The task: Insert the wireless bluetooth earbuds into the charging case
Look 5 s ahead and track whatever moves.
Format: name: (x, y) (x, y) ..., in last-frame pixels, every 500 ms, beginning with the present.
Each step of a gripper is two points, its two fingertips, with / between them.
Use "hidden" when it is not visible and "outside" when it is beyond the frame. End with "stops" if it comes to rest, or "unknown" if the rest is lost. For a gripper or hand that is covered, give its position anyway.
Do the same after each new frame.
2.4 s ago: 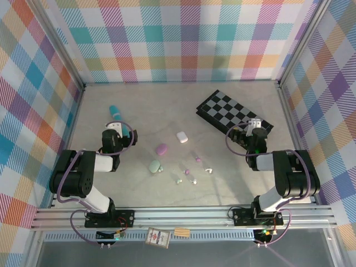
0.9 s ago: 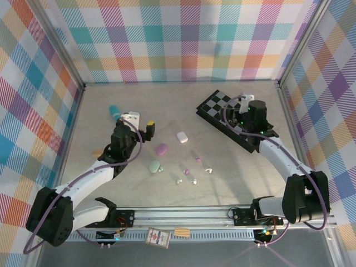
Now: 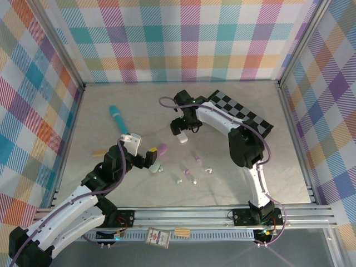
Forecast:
white charging case: (182, 137) (182, 137) (183, 137) (191, 127) (193, 122) (193, 119) (193, 117) (190, 116) (187, 118) (184, 122) (182, 126)
robot's left gripper: (135, 141)/(154, 148) (137, 142)/(156, 150) (138, 142)/(157, 151) (154, 136)/(171, 144) (183, 121)/(199, 132) (189, 118)/(201, 127) (192, 119)/(198, 123) (195, 121)/(197, 123) (185, 124)/(186, 126) (184, 128)/(184, 131) (183, 130)/(183, 133)
robot's right gripper: (176, 132)/(191, 126) (176, 135)/(186, 132) (178, 136)/(185, 133) (186, 125)/(193, 126) (194, 115)/(198, 120) (193, 112)/(196, 117) (193, 114)/(195, 119) (193, 112)/(200, 120) (194, 130)/(204, 113) (187, 128)/(193, 111) (187, 119)/(196, 105)

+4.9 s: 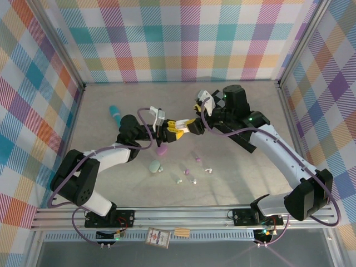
white charging case: (182, 125) (181, 130) (179, 133) (176, 131) (176, 131) (175, 131) stops
robot's left gripper: (184, 129)/(184, 132) (182, 135)/(182, 139) (180, 136)/(181, 139) (176, 134)/(177, 138) (176, 133)/(177, 137) (174, 134)/(176, 137) (174, 134)/(175, 137) (174, 134)/(175, 137) (174, 135)/(176, 138) (174, 135)/(176, 138) (171, 132)/(173, 135)
robot's right gripper: (186, 123)/(194, 109) (188, 121)/(197, 106) (194, 124)/(206, 117) (206, 148)/(217, 152) (201, 172)/(210, 178) (204, 171)/(211, 175) (204, 165)/(210, 169) (205, 165)/(209, 167) (203, 161)/(207, 163) (208, 163)/(216, 166) (204, 161)/(210, 163)

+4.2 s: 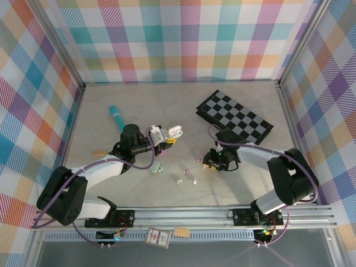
robot's left gripper: (174, 135)/(176, 138) (174, 134)/(175, 138) (171, 131)/(173, 135) (171, 133)/(172, 136) (171, 133)/(172, 136) (171, 133)/(172, 136) (171, 133)/(172, 136) (171, 133)/(172, 136) (171, 134)/(173, 137) (173, 139)/(174, 143) (178, 142)/(179, 145)
robot's right gripper: (204, 164)/(209, 166) (208, 159)/(216, 161) (203, 164)/(209, 166) (202, 165)/(208, 166) (206, 166)/(210, 167) (208, 166)/(214, 168) (208, 168)/(213, 170) (207, 168)/(211, 170) (210, 164)/(213, 165) (205, 138)/(208, 137) (190, 133)/(193, 130)

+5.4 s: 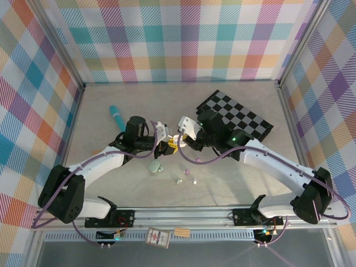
white charging case: (179, 141) (179, 141) (178, 139) (178, 138) (176, 134) (173, 131) (171, 127) (170, 127) (168, 125) (157, 119) (156, 119)
white earbud: (183, 136) (180, 139) (178, 138) (177, 137) (175, 134) (173, 131) (170, 127) (170, 127) (167, 125) (157, 120) (156, 120)
robot's left gripper: (179, 144)/(180, 147) (179, 144)/(180, 147) (179, 142)/(180, 145) (180, 141)/(180, 144) (173, 137)/(174, 140) (171, 131)/(172, 134) (170, 131)/(172, 134) (170, 131)/(172, 134) (168, 129)/(170, 132) (157, 122)/(159, 125) (156, 122)/(159, 125)
robot's right gripper: (184, 137)/(186, 133) (185, 138)/(186, 134) (184, 140)/(186, 136) (185, 144)/(191, 130) (199, 141)/(209, 138) (192, 178)/(202, 183) (189, 181)/(196, 186) (191, 174)/(197, 178) (186, 178)/(194, 177) (188, 181)/(195, 177) (191, 179)/(198, 176)

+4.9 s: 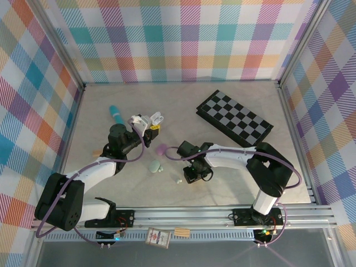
white earbud: hidden hidden (192, 175) hidden hidden (197, 168) (195, 168) (193, 168) stops
robot's right gripper: (191, 180)/(196, 177) (193, 172)/(200, 170) (189, 174)/(195, 173) (201, 169)/(207, 168) (197, 170)/(204, 172) (194, 165)/(200, 170) (192, 164)/(198, 168) (190, 159)/(196, 162) (188, 162)/(195, 165) (189, 165)/(194, 167) (189, 168)/(195, 170)

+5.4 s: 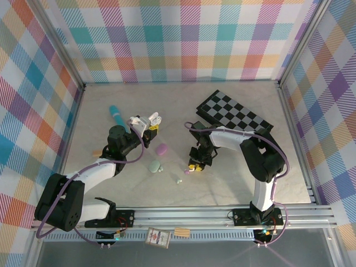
white charging case: (155, 120) (155, 120) (155, 120) (155, 120) (155, 120) (155, 120) (155, 120) (156, 121) (163, 122) (172, 123) (181, 124)
white earbud: (155, 120) (155, 120) (155, 120) (155, 121) (155, 121) (155, 121) (155, 121) (156, 121) (163, 122) (172, 123) (181, 124)
white earbud: (192, 170) (201, 164) (208, 162) (209, 162) (209, 162) (209, 162) (210, 162) (211, 162) (205, 150) (198, 136) (191, 121)
robot's left gripper: (154, 123)/(157, 125) (155, 123)/(157, 125) (155, 123)/(157, 125) (155, 123)/(157, 125) (155, 123)/(157, 125) (155, 123)/(157, 125) (155, 124)/(158, 126) (155, 124)/(158, 126) (156, 125)/(159, 127) (171, 129)/(173, 131) (183, 127)/(185, 130)
robot's right gripper: (191, 168)/(195, 169) (200, 160)/(203, 159) (207, 162)/(212, 161) (206, 157)/(215, 159) (205, 161)/(212, 164) (207, 162)/(213, 164) (207, 160)/(212, 162) (208, 160)/(213, 162) (212, 158)/(215, 159) (206, 132)/(209, 132) (192, 118)/(194, 117)

